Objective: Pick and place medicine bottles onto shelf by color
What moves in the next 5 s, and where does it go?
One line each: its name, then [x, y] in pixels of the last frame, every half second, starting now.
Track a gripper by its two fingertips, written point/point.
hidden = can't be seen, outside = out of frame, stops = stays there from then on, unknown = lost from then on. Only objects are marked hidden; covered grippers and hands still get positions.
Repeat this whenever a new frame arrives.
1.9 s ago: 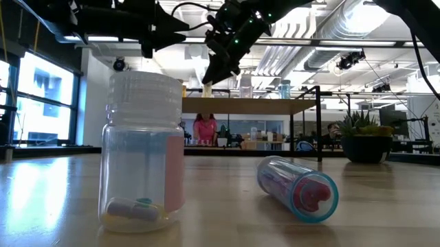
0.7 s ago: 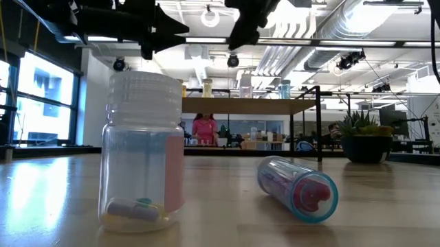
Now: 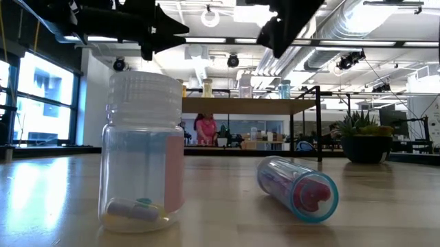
clear pill bottle with pink label: [142, 152] [142, 152] [142, 152] [142, 152] [142, 152] [142, 152] [142, 152] [142, 152] [144, 152] [146, 152] [150, 61]
robot's left gripper: [186, 40]/[189, 31] [186, 40]/[189, 31] [186, 41]/[189, 31] [186, 46]/[189, 36] [182, 66]/[185, 55] [182, 61]/[185, 49] stops
robot's right gripper: [287, 44]/[278, 57] [286, 34]/[274, 49] [262, 18]/[250, 34] outside/[238, 10] outside/[195, 6] outside/[170, 23] [170, 25]/[128, 55] [169, 43]/[131, 71] [163, 71]/[121, 96] [158, 86]/[129, 102] [150, 3]/[135, 24]

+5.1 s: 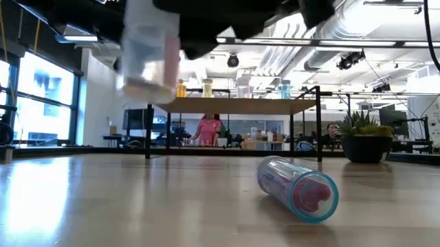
clear pill bottle with pink label: [151, 47] [175, 44] [200, 42] [225, 39] [227, 63] [228, 75] [233, 82] [233, 74] [246, 48] [265, 57] [258, 76]
robot's left gripper: [181, 59]/[183, 48] [183, 53]/[185, 42] [183, 51]/[186, 40] [183, 51]/[186, 42] [183, 51]/[186, 42] [183, 50]/[186, 42] [183, 50]/[186, 42] [183, 51]/[186, 43] [183, 51]/[186, 43] [183, 51]/[186, 42] [184, 46]/[187, 37]
robot's right gripper: [156, 1]/[142, 20] outside outside [221, 27]/[224, 29] [223, 50]/[226, 53] [222, 67]/[225, 68] [227, 71]/[230, 73] [228, 67]/[231, 69] [240, 36]/[244, 39] [264, 45]/[267, 49] [252, 67]/[255, 71]

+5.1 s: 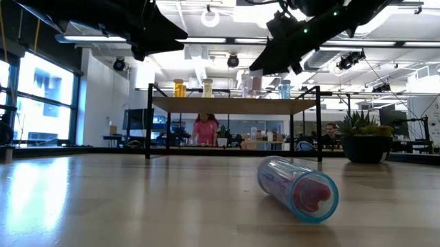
robot's left gripper: [184, 46]/[187, 37] [184, 46]/[187, 38] [184, 46]/[187, 38] [184, 46]/[187, 38] [184, 46]/[187, 38] [184, 46]/[187, 38] [184, 46]/[187, 38] [184, 47]/[187, 38] [184, 48]/[187, 40] [184, 46]/[186, 34] [162, 44]/[161, 22]
robot's right gripper: [250, 70]/[254, 73] [249, 75]/[253, 78] [250, 75]/[254, 79] [248, 67]/[252, 70] [244, 77]/[248, 80] [244, 78]/[249, 81] [244, 78]/[250, 81] [246, 81]/[252, 84] [246, 68]/[254, 72] [256, 39]/[260, 48] [267, 39]/[270, 48]

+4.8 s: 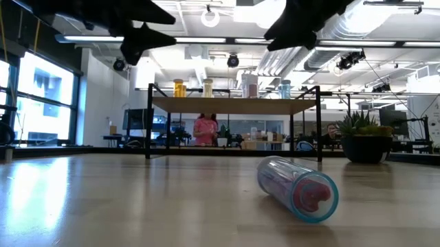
tall amber pill bottle: hidden hidden hidden hidden hidden hidden hidden hidden hidden [22, 145] [127, 81]
robot's left gripper: [177, 41]/[176, 23] [128, 32]/outside outside outside outside outside outside outside outside outside [131, 98]/[132, 93]
robot's right gripper: [264, 39]/[267, 49] [267, 38]/[271, 48] [267, 38]/[271, 48] [268, 40]/[272, 50] [272, 46]/[276, 55] [274, 49]/[278, 57] [275, 50]/[279, 58] [275, 50]/[279, 58] [275, 50]/[279, 58] [274, 48]/[278, 57] [271, 42]/[275, 53]

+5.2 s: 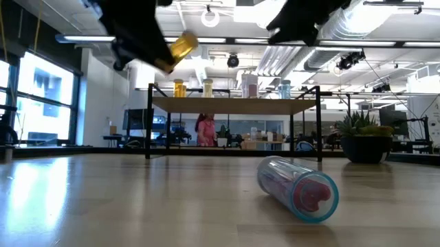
tall amber pill bottle: [176, 52] [209, 45] [225, 36] [225, 36] [224, 38] [225, 37] [224, 38] [224, 38] [223, 37] [219, 28] [207, 27]
robot's left gripper: [171, 72]/[172, 67] [206, 65]/[208, 62] [227, 49]/[228, 46] [226, 50]/[228, 47] [225, 52]/[227, 49] [225, 51]/[227, 48] [224, 52]/[226, 49] [224, 53]/[226, 49] [217, 55]/[221, 49] [182, 49]/[184, 43] [165, 81]/[168, 74]
robot's right gripper: [267, 30]/[268, 42] outside outside outside [231, 4]/[230, 14] [224, 22]/[224, 32] [224, 25]/[224, 31] [224, 26]/[224, 31] [225, 27]/[225, 33] [220, 13]/[220, 19] [208, 8]/[209, 14]

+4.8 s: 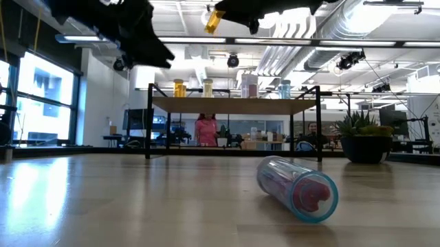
tall amber pill bottle: [215, 19] [194, 39] [180, 64] [176, 81] [176, 85] stops
robot's left gripper: [171, 66]/[174, 59] [158, 89]/[162, 83] [143, 98]/[148, 95] [144, 89]/[148, 85] stops
robot's right gripper: [216, 8]/[217, 14] [193, 20]/[194, 24] [179, 55]/[181, 58] [172, 73]/[175, 76] [174, 75]/[177, 78] [174, 76]/[179, 80] [177, 59]/[181, 64] [204, 27]/[205, 34] [246, 24]/[243, 35] [315, 25]/[307, 40] outside/[371, 23]

